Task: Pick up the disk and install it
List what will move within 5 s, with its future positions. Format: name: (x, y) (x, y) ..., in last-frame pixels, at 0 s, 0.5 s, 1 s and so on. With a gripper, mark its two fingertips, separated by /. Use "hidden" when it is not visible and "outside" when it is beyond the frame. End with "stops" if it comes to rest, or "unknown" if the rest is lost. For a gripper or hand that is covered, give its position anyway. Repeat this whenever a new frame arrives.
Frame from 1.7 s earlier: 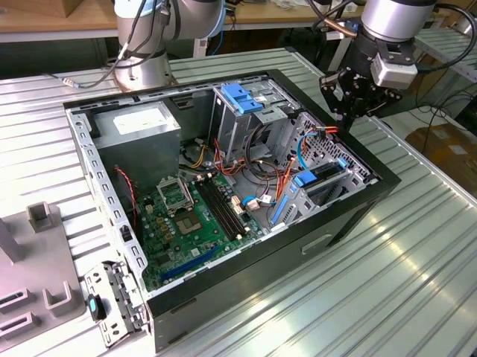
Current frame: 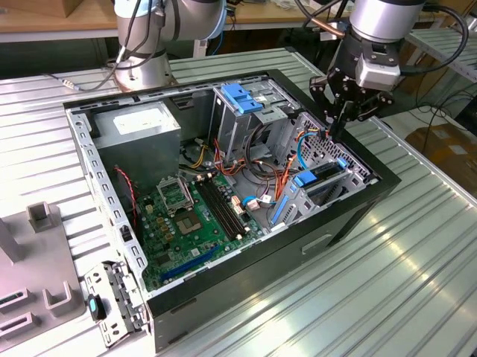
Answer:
multicoloured SATA power cable: (320, 134) (320, 134) (320, 134) (320, 135) (319, 136) (318, 138) (317, 139) (316, 141) (317, 143) (318, 144) (319, 146)
gripper: (332, 129)/(336, 130) (332, 130)/(337, 131) (333, 131)/(337, 132) (334, 132)/(338, 133) (333, 133)/(337, 135) (330, 135)/(334, 137) (330, 137)/(334, 138) (330, 138)/(333, 140) (331, 141)/(334, 143) (333, 144)/(337, 146) (336, 148)/(340, 151)

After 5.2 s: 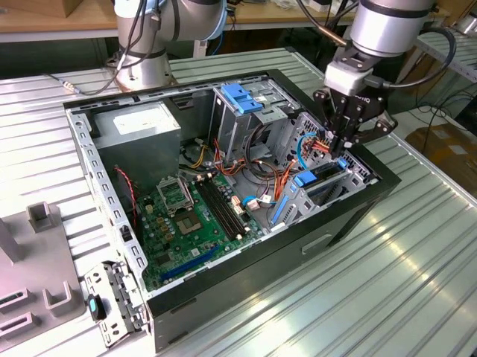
gripper: (336, 149)/(340, 151) (335, 151)/(339, 153) (333, 150)/(336, 152) (335, 153)/(338, 155) (331, 155)/(334, 157) stops

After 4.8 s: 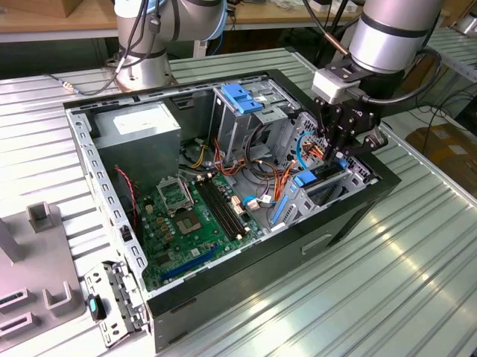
gripper: (331, 158)/(334, 160) (331, 158)/(334, 160) (330, 158)/(333, 161) (330, 160)/(332, 163) (330, 158)/(334, 162) (332, 154)/(337, 159) (334, 156)/(335, 156) (334, 156)/(335, 156) (334, 156)/(334, 156) (337, 152)/(337, 152) (336, 151)/(337, 151)

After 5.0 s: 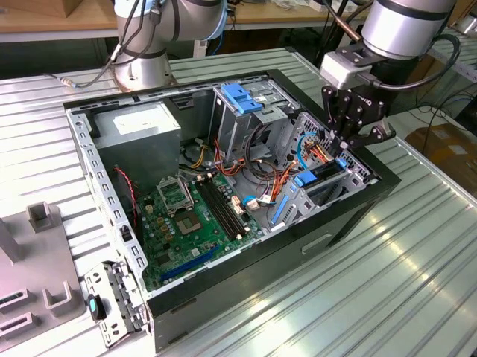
gripper: (336, 151)/(337, 151) (333, 152)/(333, 152) (335, 147)/(335, 147) (337, 141)/(337, 141) (334, 136)/(334, 137) (330, 132)/(330, 132) (325, 129)/(326, 129) (325, 128)/(325, 129) (325, 128)/(325, 128) (321, 124)/(329, 132) (321, 124)/(330, 131)

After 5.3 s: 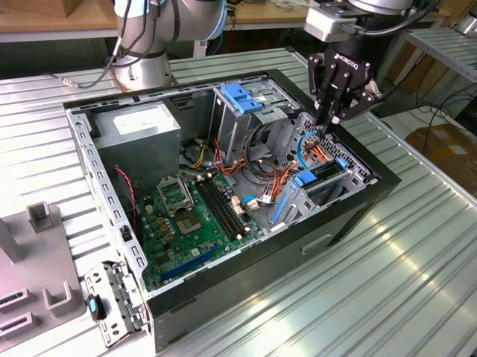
gripper: (320, 124)/(329, 131) (318, 125)/(327, 132) (318, 129)/(325, 135) (320, 134)/(322, 135) (319, 135)/(324, 139) (319, 137)/(324, 141) (319, 141)/(322, 143) (317, 141)/(320, 143) (314, 139)/(316, 141) (318, 145)/(321, 148) (319, 148)/(321, 150)

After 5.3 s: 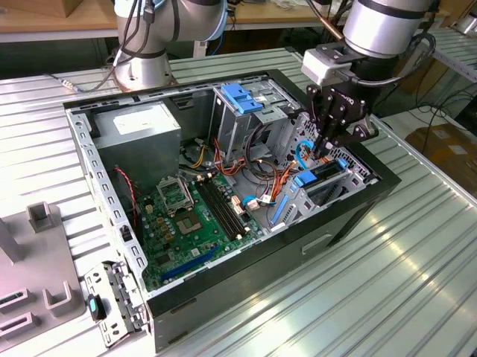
gripper: (321, 151)/(324, 153) (323, 152)/(325, 155) (324, 154)/(326, 156) (326, 156)/(328, 159) stops

